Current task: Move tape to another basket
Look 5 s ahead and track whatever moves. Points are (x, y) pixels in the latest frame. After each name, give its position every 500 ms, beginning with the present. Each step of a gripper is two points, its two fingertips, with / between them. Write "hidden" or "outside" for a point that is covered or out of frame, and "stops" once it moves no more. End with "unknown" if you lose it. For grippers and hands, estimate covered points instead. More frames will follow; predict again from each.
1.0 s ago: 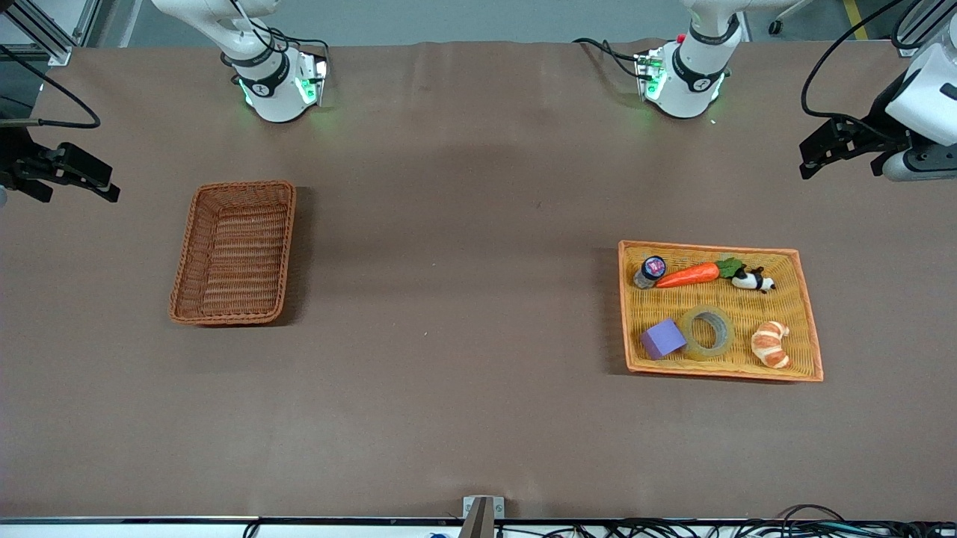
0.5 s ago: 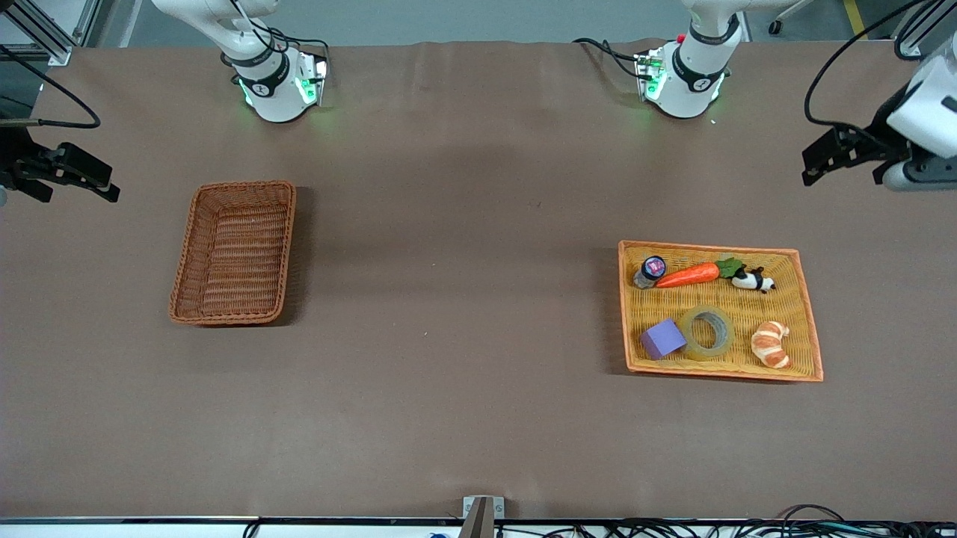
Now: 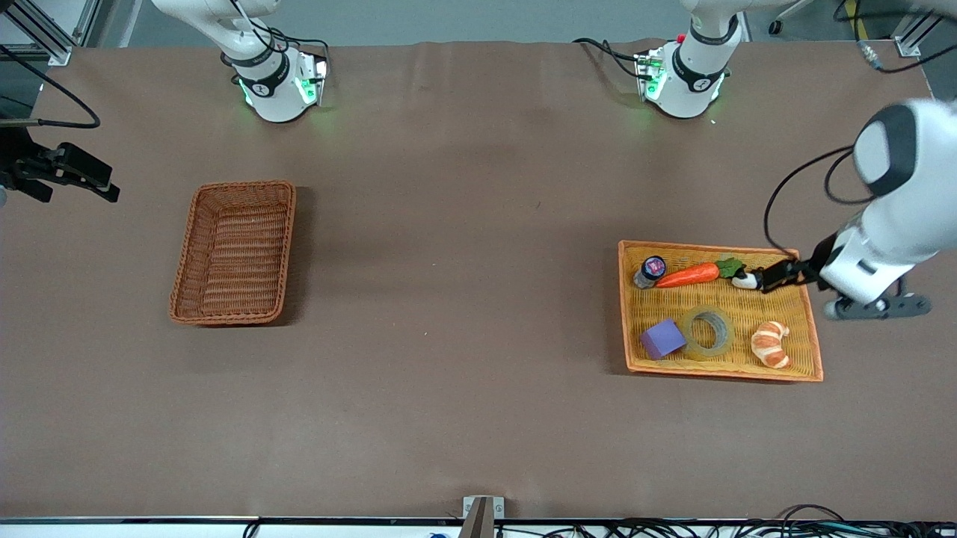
yellowish tape roll: (706, 332) (706, 332) (712, 334) (718, 337) (681, 314) (563, 279) (464, 274) (448, 277) stops
robot's left gripper: (769, 286)/(821, 282) (729, 319)/(770, 313) (714, 323)/(746, 318) (729, 328)/(738, 327) (735, 309)/(746, 309) (573, 267)/(583, 267) (475, 265)/(484, 264) (458, 277)/(481, 274) (578, 325)/(627, 311) (753, 303)/(810, 290) (821, 223)/(889, 216)
robot's right gripper: (52, 197)/(114, 196) (52, 197)/(114, 196) (52, 197)/(114, 196) (52, 197)/(114, 196) (52, 197)/(114, 196) (52, 197)/(114, 197) (52, 197)/(114, 197) (52, 197)/(114, 197) (120, 218)/(180, 211) (314, 269)/(364, 266) (399, 277)/(440, 275)

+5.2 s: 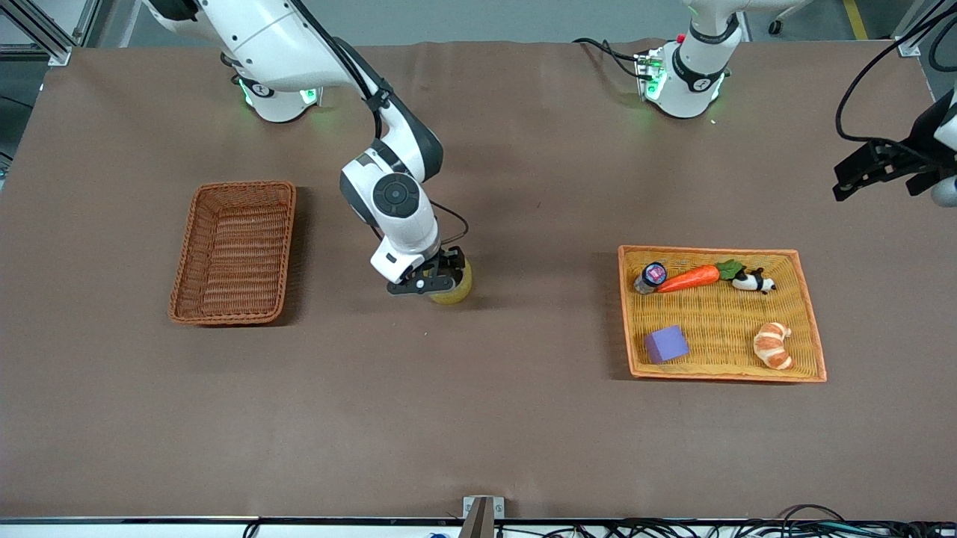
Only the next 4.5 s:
yellowish tape roll: (447, 276) (448, 275) (447, 273) (339, 264) (246, 255) (228, 246) (242, 246) stops
robot's left gripper: (838, 196)/(909, 190) (840, 184)/(911, 178) (831, 181)/(900, 177) (820, 177)/(888, 172) (811, 164)/(878, 159) stops
robot's right gripper: (411, 275)/(451, 271) (408, 278)/(445, 274) (425, 279)/(435, 279) (363, 274)/(373, 275) (207, 258)/(219, 258) (208, 251)/(218, 250) (217, 254)/(226, 252) (209, 260)/(233, 257) (145, 259)/(193, 259) (75, 219)/(130, 224)

